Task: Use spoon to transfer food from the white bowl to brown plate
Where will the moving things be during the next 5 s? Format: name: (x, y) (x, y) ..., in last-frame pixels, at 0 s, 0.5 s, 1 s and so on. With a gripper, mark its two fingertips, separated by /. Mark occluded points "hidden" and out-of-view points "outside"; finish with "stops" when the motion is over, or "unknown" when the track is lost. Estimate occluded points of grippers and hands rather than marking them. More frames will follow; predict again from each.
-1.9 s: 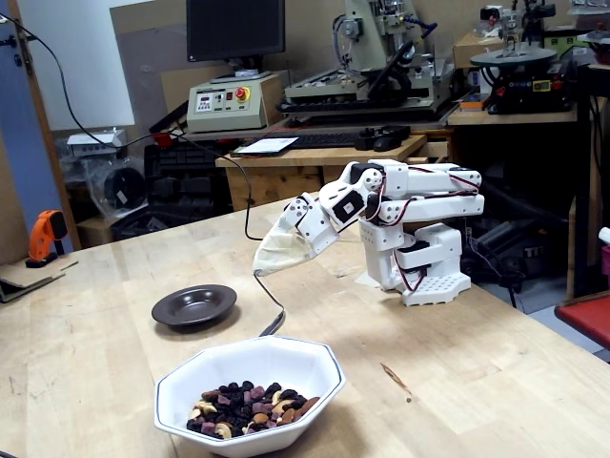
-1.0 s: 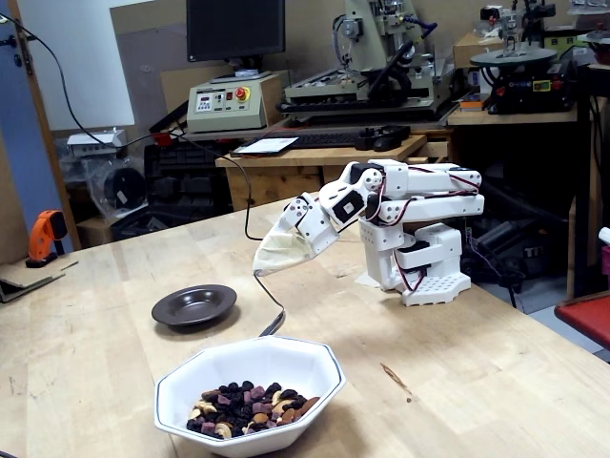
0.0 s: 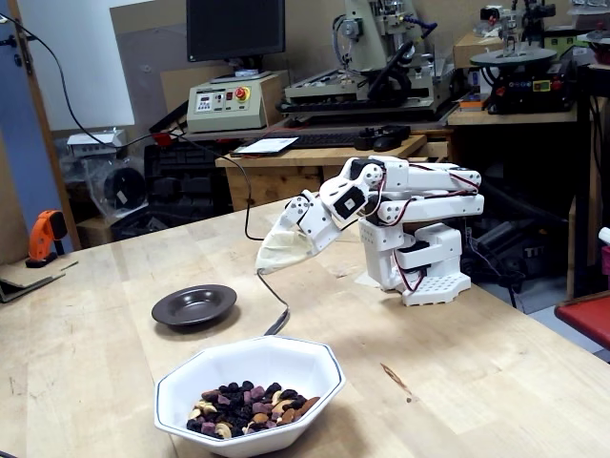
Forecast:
bent metal spoon: (278, 311) (270, 281) (254, 236) (249, 209) (263, 231) (283, 270) (293, 311) (297, 327) (277, 337) (280, 357) (277, 361)
white taped gripper: (256, 267)/(262, 274) (252, 235)/(258, 242) (243, 186)/(248, 193) (235, 155)/(241, 163) (242, 177)/(249, 184) (254, 218)/(262, 224) (257, 267)/(265, 272) (259, 288)/(268, 293) (242, 292)/(251, 298) (243, 317)/(251, 322) (240, 319)/(249, 325)

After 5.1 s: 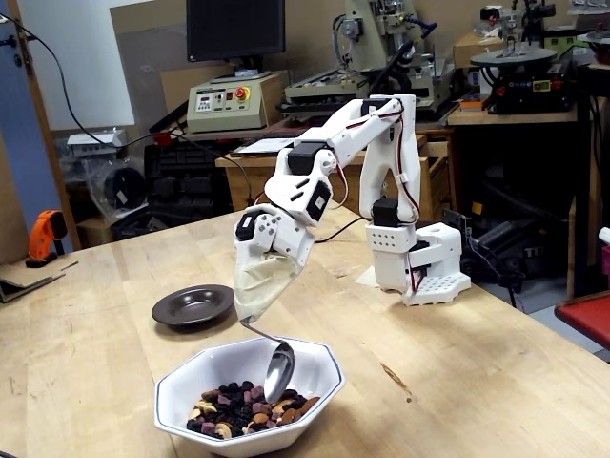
bent metal spoon: (276, 361) (266, 379) (264, 379) (259, 377) (248, 378) (245, 384) (245, 386) (244, 386) (242, 384) (225, 364) (195, 331)
dark raisin: (234, 413) (234, 413) (234, 413) (234, 412) (230, 411) (226, 411) (225, 411) (224, 411) (222, 411) (206, 389) (178, 353)
dark raisin: (239, 421) (239, 421) (239, 421) (239, 420) (234, 419) (230, 419) (229, 419) (227, 418) (226, 417) (206, 395) (173, 360)
dark raisin: (240, 425) (240, 425) (240, 425) (240, 425) (239, 423) (236, 423) (234, 424) (233, 423) (232, 422) (204, 406) (158, 379)
white taped gripper: (239, 319)/(248, 324) (234, 333)/(243, 340) (231, 332)/(240, 339) (227, 331)/(235, 338) (219, 328)/(227, 335) (216, 337)/(225, 343) (214, 339)/(223, 346) (214, 338)/(223, 344) (216, 335)/(224, 342) (205, 311)/(212, 318) (185, 272)/(192, 280)

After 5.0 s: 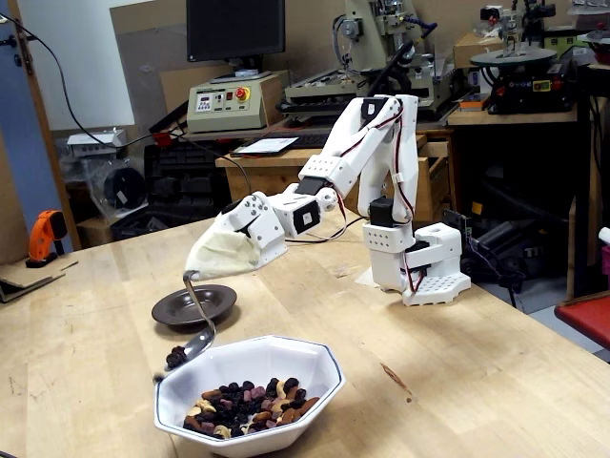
bent metal spoon: (195, 331) (171, 286) (153, 244) (142, 221) (132, 198) (147, 212) (185, 225) (194, 247) (198, 256) (200, 259) (206, 280)
dark raisin: (178, 353) (151, 308) (132, 261) (124, 236) (116, 210) (132, 222) (176, 237) (189, 256) (193, 264) (195, 268) (190, 311)
dark raisin: (173, 360) (145, 313) (123, 265) (116, 239) (108, 213) (124, 225) (169, 239) (181, 260) (186, 268) (188, 272) (164, 308)
dark raisin: (158, 379) (149, 455) stops
white taped gripper: (185, 272)/(192, 280) (168, 229)/(173, 237) (155, 189)/(160, 198) (146, 171)/(151, 179) (137, 153)/(141, 160) (153, 166)/(156, 174) (191, 181)/(194, 189) (195, 201)/(199, 209) (197, 209)/(201, 217) (197, 212)/(201, 219) (197, 235)/(202, 241)

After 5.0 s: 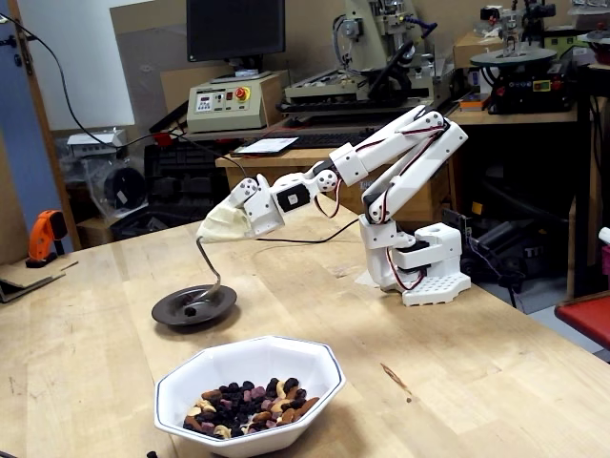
bent metal spoon: (206, 280) (203, 277) (200, 273) (203, 267) (229, 250) (255, 252) (282, 260) (289, 263) (290, 263) (290, 263) (295, 275)
white taped gripper: (197, 235)/(202, 241) (195, 231)/(200, 238) (193, 228)/(198, 235) (197, 221)/(202, 229) (223, 202)/(228, 210) (245, 205)/(251, 212) (266, 213)/(273, 220) (272, 217)/(279, 224) (273, 218)/(279, 224) (273, 218)/(279, 224) (275, 231)/(282, 237)

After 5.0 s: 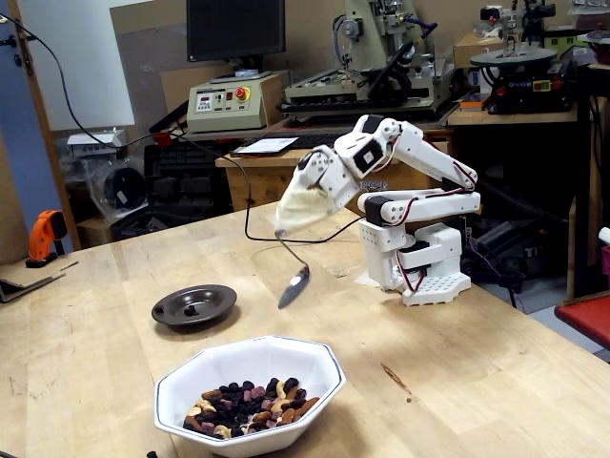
bent metal spoon: (295, 275) (306, 298) (306, 298) (306, 298) (306, 298) (295, 303) (270, 312) (270, 317) (273, 318) stops
white taped gripper: (275, 231)/(282, 237) (281, 257)/(288, 262) (281, 257)/(288, 262) (281, 257)/(288, 262) (281, 257)/(287, 263) (272, 262)/(279, 268) (253, 270)/(259, 277) (252, 276)/(258, 282) (254, 277)/(261, 283) stops

